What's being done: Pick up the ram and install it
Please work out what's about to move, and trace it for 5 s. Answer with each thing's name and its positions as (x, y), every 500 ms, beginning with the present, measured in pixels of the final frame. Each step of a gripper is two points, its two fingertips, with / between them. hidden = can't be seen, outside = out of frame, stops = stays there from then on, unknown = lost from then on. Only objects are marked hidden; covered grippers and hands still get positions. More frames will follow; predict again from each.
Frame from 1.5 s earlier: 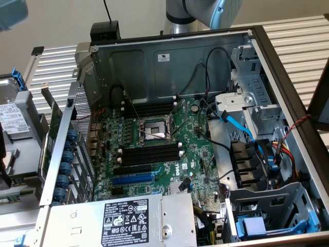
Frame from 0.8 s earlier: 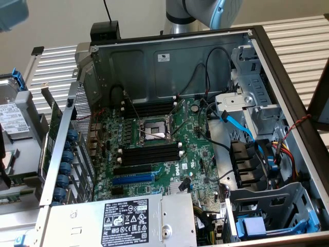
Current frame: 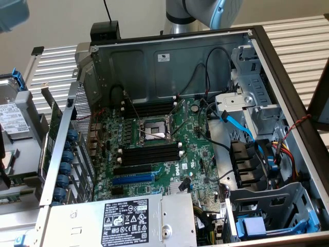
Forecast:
black robot gripper: (6, 189)/(8, 180) (6, 191)/(9, 180) (6, 194)/(9, 180) (6, 196)/(10, 180) (7, 196)/(11, 180) (7, 197)/(12, 181) (8, 197)/(12, 182) (8, 198)/(13, 183) (9, 199)/(14, 185) (11, 200)/(15, 186) (12, 201)/(15, 187)

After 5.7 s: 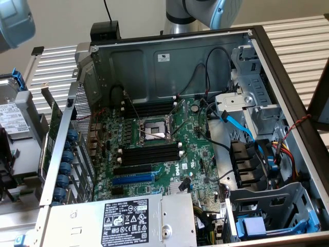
green RAM stick: (4, 198) (4, 197) (4, 197) (4, 197) (4, 197) (3, 196) (3, 195) (3, 194) (2, 192) (1, 190) (1, 187)
black robot gripper: (12, 201)/(15, 188) (12, 200)/(14, 189) (12, 199)/(14, 191) (12, 198)/(13, 192) (12, 196)/(13, 193) (12, 195)/(13, 193) (12, 195)/(12, 192) (11, 193)/(12, 191) (10, 191)/(11, 188) (9, 189)/(10, 187) (7, 187)/(8, 185)

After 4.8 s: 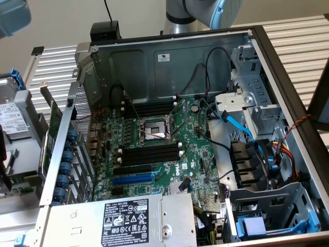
green RAM stick: (1, 188) (1, 186) (0, 183) (0, 179) (0, 174) (0, 168) (0, 161) (0, 156) (0, 151) (0, 146) hidden
black robot gripper: (8, 188)/(9, 186) (6, 186)/(7, 183) (4, 184)/(5, 181) (2, 181)/(3, 178) outside outside outside outside outside outside outside

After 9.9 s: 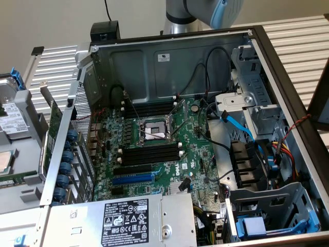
green RAM stick: (0, 110) (0, 108) (0, 107) (0, 105) (3, 104) (14, 101) (28, 100) (42, 98) (56, 96) (69, 95) (82, 93)
black robot gripper: outside outside outside outside (10, 101)/(11, 98) (23, 99)/(24, 96) (37, 97)/(38, 94) (51, 95)/(52, 92) (65, 94)/(66, 91) (78, 92)/(79, 89) (92, 91)/(93, 87)

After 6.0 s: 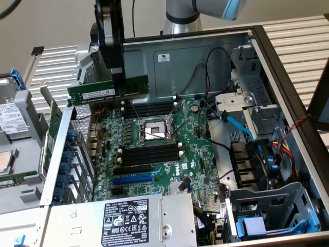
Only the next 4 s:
green RAM stick: (108, 90) (116, 89) (120, 89) (120, 89) (126, 88) (131, 87) (134, 87) (136, 84) (137, 82)
black robot gripper: (119, 87)/(120, 84) (127, 86)/(128, 83) (131, 86)/(131, 83) (132, 86)/(132, 83) (137, 85)/(137, 82) (142, 84)/(142, 81) (145, 83)/(146, 80) (147, 81)/(147, 78) (148, 79)/(148, 76)

